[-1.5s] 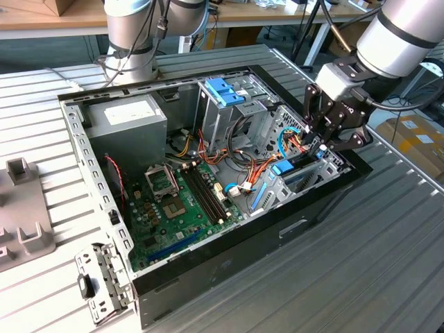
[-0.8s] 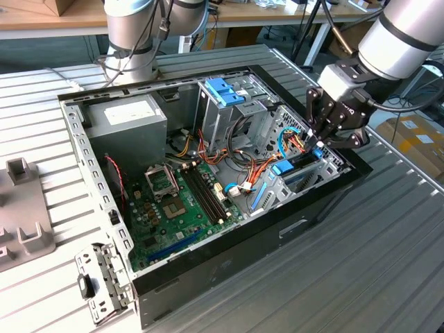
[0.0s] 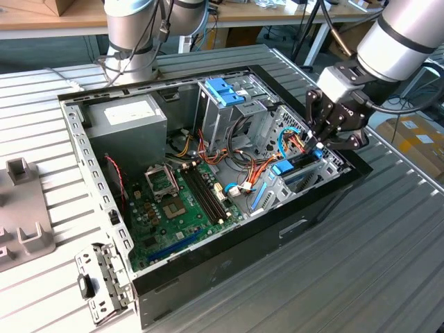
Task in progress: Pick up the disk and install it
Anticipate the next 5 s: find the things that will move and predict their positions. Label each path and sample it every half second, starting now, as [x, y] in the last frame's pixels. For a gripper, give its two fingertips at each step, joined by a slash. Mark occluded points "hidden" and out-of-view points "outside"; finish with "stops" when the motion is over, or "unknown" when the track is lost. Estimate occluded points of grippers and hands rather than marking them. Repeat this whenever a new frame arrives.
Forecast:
gripper: [311, 147]/[311, 147] [310, 148]/[310, 148] [310, 148]/[310, 148] [313, 145]/[313, 145] [316, 142]/[317, 142] [320, 138]/[320, 139] [323, 136]/[323, 137] [325, 135]/[325, 135] stops

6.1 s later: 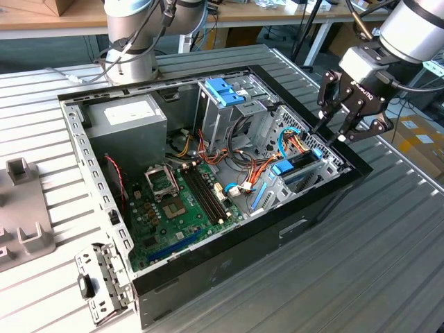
gripper: [321, 127]/[332, 141] [304, 125]/[315, 138] [301, 127]/[313, 141] [301, 128]/[313, 141] [302, 130]/[311, 140] [305, 134]/[308, 136] stops

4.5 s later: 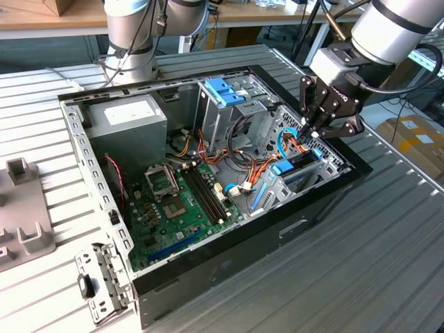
gripper: [304, 135]/[307, 138] [304, 136]/[307, 138] [304, 136]/[307, 139] [304, 137]/[306, 140] [304, 138]/[306, 140] [305, 140]/[308, 143] [306, 142]/[308, 145] stops

